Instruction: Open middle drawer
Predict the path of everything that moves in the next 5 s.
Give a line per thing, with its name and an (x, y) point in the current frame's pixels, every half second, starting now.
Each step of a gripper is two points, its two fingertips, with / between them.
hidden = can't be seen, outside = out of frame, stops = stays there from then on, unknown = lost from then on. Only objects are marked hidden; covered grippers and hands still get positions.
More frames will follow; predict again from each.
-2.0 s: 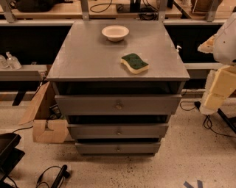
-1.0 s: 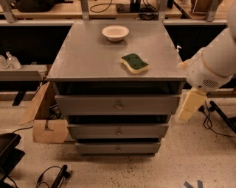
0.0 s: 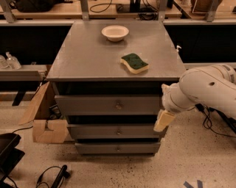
robot gripper with yellow fingers: (163, 86)/(156, 130) (159, 92)/(154, 137) (154, 107)/(152, 154) (148, 120)/(150, 164) (145, 123)/(148, 164) (143, 121)/(146, 159) (140, 120)/(145, 154) (141, 119)/(145, 152) (142, 118)/(145, 149) (144, 125)/(146, 141) (146, 129)/(147, 138)

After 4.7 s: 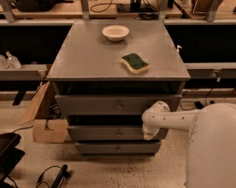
grey drawer with round knob: (118, 130) (118, 131) (118, 131) (118, 131) (118, 131) (118, 131) (118, 131) (118, 131) (118, 131) (118, 133) (118, 135)
robot gripper with yellow fingers: (145, 128)/(147, 139) (146, 130)/(147, 138) (147, 131)/(148, 137) (147, 131)/(148, 137) (147, 131)/(148, 137) (147, 131)/(148, 137) (146, 128)/(147, 145) (145, 125)/(146, 152) (145, 127)/(145, 152) (145, 132)/(146, 149) (146, 138)/(147, 145)

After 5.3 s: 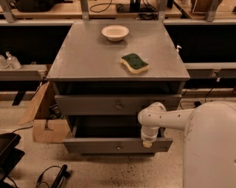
robot gripper with yellow fingers: (146, 140)/(147, 147) (145, 140)/(146, 147) (145, 142)/(147, 149) (145, 143)/(147, 149) (145, 143)/(146, 149) (145, 143)/(146, 150) (145, 143)/(146, 150) (145, 143)/(146, 150) (145, 143)/(146, 150) (144, 138)/(146, 157) (144, 134)/(145, 161)

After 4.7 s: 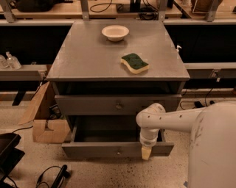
robot gripper with yellow fingers: (144, 136)/(145, 159) (144, 133)/(145, 162) (143, 138)/(143, 165) (142, 146)/(142, 165) (143, 150)/(144, 160) (143, 150)/(144, 160) (143, 150)/(144, 160) (143, 150)/(144, 160) (143, 150)/(144, 160) (143, 150)/(144, 160) (143, 148)/(143, 163)

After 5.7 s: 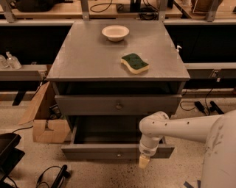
robot gripper with yellow fingers: (142, 145)/(142, 168) (142, 142)/(141, 171) (143, 149)/(144, 161) (143, 145)/(143, 166) (142, 142)/(142, 171) (142, 139)/(141, 173) (140, 132)/(140, 164) (144, 139)/(144, 152) (146, 142)/(147, 149) (146, 143)/(147, 147) (142, 140)/(143, 144)

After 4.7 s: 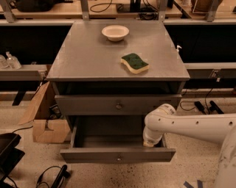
grey drawer with round knob: (118, 141) (118, 141) (118, 141) (118, 141) (118, 142) (118, 142) (118, 142) (118, 142) (118, 142) (118, 145) (118, 149)
robot gripper with yellow fingers: (145, 142)/(146, 147) (142, 141)/(143, 144) (140, 141)/(141, 145) (141, 145)/(142, 149) (142, 147)/(143, 151) (142, 148)/(143, 151) (142, 148)/(143, 151) (142, 148)/(143, 151) (142, 148)/(143, 152) (143, 147)/(143, 155) (143, 145)/(143, 163)

